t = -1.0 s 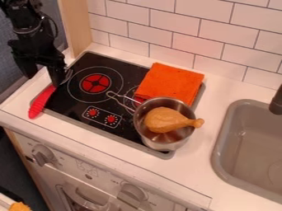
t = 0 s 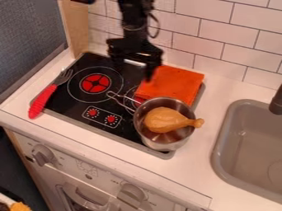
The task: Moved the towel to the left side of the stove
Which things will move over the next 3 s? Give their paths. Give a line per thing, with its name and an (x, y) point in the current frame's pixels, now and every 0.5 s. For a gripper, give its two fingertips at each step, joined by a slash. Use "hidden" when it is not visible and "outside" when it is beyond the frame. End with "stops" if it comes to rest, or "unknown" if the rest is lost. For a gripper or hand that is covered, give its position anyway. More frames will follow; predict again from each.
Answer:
orange towel: (170, 85) (170, 85) (170, 85) (170, 85) (148, 78) (124, 75) (99, 72)
black robot gripper: (119, 74)/(148, 81) (145, 77)/(175, 82) (151, 84)/(177, 91) (151, 83)/(177, 91) (130, 74)/(155, 82) (106, 71)/(130, 79) (82, 68)/(104, 75)

